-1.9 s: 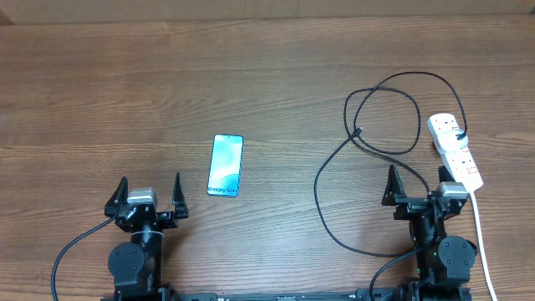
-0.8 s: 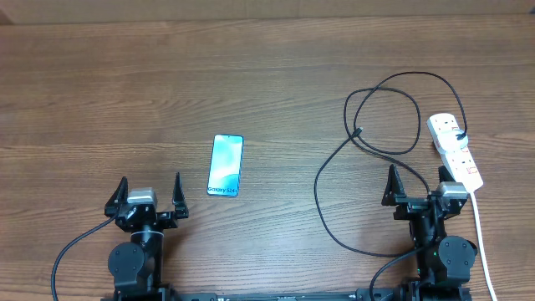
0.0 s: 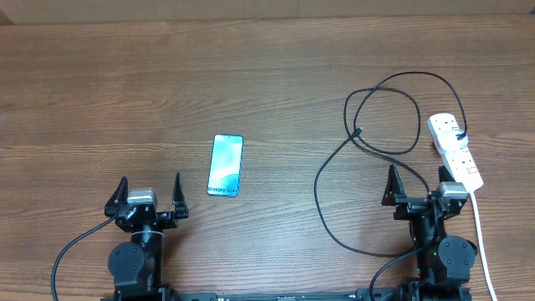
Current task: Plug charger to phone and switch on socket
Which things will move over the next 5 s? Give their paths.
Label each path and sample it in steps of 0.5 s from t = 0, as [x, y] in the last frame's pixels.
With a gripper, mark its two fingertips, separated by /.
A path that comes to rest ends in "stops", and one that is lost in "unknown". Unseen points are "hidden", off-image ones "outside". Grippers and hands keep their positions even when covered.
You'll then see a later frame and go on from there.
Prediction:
robot's left gripper: [128, 178]/[175, 176] [128, 178]/[175, 176] [128, 178]/[175, 176] [128, 178]/[175, 176] [128, 178]/[175, 176] [128, 178]/[175, 176] [128, 178]/[175, 176] [128, 178]/[175, 176] [146, 179]/[188, 178] [152, 170]/[194, 171] [166, 143]/[207, 145]

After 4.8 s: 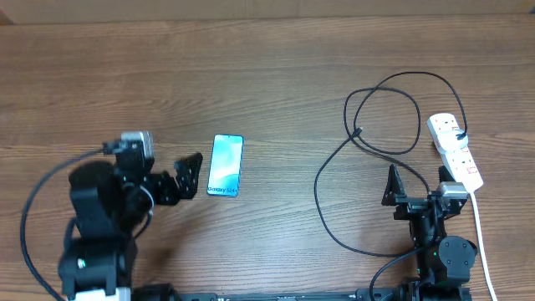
robot's left gripper: [156, 157]/[197, 156] [196, 131]/[238, 141] [198, 132]/[240, 143] [203, 139]/[243, 148] [206, 146]/[244, 155] [207, 146]/[245, 154] [208, 144]/[246, 152] [205, 145]/[244, 149] [205, 153]/[242, 156] [206, 159]/[243, 161] [205, 161]/[242, 163]

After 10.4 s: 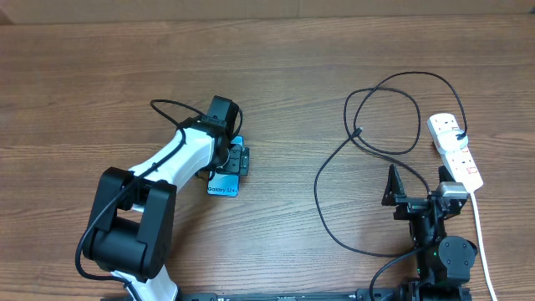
blue-screen smartphone: [225, 166] [226, 166] [226, 166] [227, 167] [239, 173] [248, 175] [257, 176] [266, 177] [269, 166] [270, 159] [271, 158]
robot's left gripper: [207, 167]/[240, 169] [210, 168]/[238, 170] [212, 167]/[236, 169] [216, 168]/[239, 169] [227, 176]/[250, 175] [240, 178]/[262, 174] [252, 182]/[272, 175] [257, 183]/[276, 174] [262, 172]/[277, 157] [263, 166]/[277, 150] [264, 166]/[278, 148]

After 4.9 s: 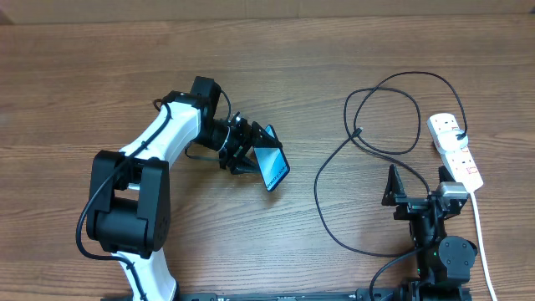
blue-screen smartphone: [271, 158] [273, 157] [273, 157] [272, 152] [268, 145] stops
robot's left gripper: [264, 166]/[278, 149] [266, 166]/[279, 147] [268, 166]/[280, 146] [268, 162]/[280, 143] [261, 153]/[275, 136] stops
robot's right gripper: [394, 167]/[439, 168] [394, 167]/[439, 168] [394, 167]/[439, 168] [394, 167]/[439, 168] [394, 167]/[439, 168] [363, 182]/[398, 167] [343, 208]/[361, 185] [350, 191]/[366, 191] [341, 179]/[352, 199] [339, 169]/[354, 193] [306, 210]/[333, 228]

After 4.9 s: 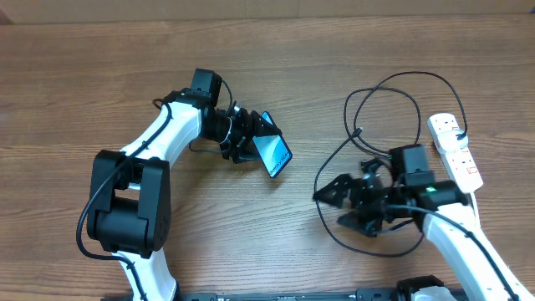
blue-screen smartphone: [271, 145] [269, 144] [269, 139] [269, 138] [270, 137] [271, 137] [272, 135] stops
robot's left gripper: [264, 153]/[277, 136] [263, 154]/[276, 135] [264, 148]/[276, 128] [264, 148]/[276, 128] [265, 148]/[276, 127] [265, 147]/[276, 127] [265, 147]/[277, 127] [269, 145]/[280, 124] stops
robot's right gripper: [314, 201]/[337, 221] [309, 197]/[340, 217] [285, 172]/[318, 178] [285, 160]/[318, 163] [282, 158]/[315, 160] [281, 157]/[314, 159] [281, 152]/[314, 155] [278, 144]/[311, 147] [273, 141]/[296, 142] [274, 141]/[287, 142] [277, 142]/[283, 142]

